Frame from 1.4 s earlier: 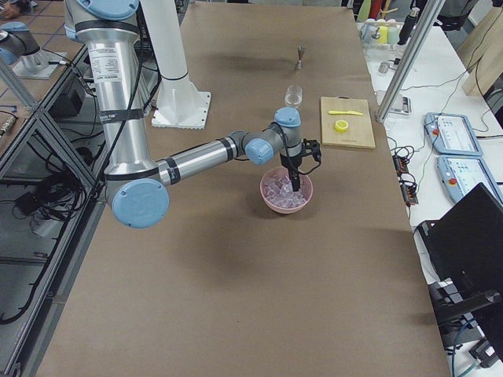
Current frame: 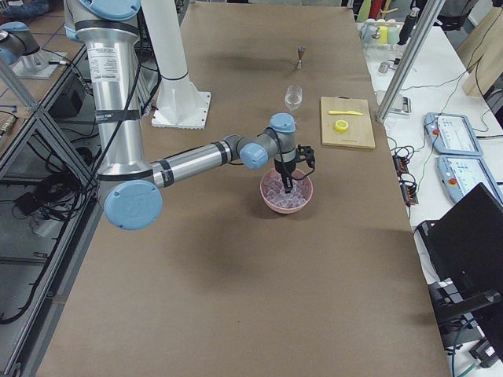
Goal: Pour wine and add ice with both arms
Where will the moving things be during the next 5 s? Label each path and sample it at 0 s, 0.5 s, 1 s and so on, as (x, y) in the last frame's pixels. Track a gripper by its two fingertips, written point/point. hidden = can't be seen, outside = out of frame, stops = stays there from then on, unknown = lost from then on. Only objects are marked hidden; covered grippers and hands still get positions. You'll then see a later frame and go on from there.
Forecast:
clear ice cube: (288, 192) (290, 177) (298, 146) (297, 121) (295, 99) (297, 91) (298, 85) (295, 87) (295, 89) (294, 93) (293, 98)
robot's right gripper: (287, 188)/(288, 195) (287, 179)/(289, 183) (297, 142)/(299, 146) (296, 107)/(297, 111) (296, 94)/(296, 98) (297, 86)/(297, 90) (299, 83)/(299, 86) (296, 85)/(296, 88) stops

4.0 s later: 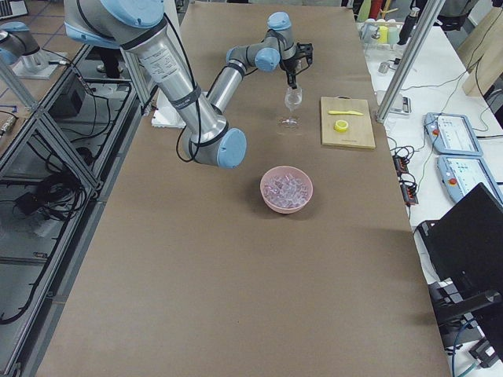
clear ice cube: (295, 89) (294, 93) (293, 98) stops
robot's right gripper: (295, 86)/(295, 90) (295, 86)/(295, 90) (295, 83)/(295, 91) (295, 78)/(296, 92) (304, 77)/(304, 93) (316, 104)/(321, 122) (314, 180)/(326, 202) (268, 244)/(273, 272) (256, 257)/(258, 285) stops

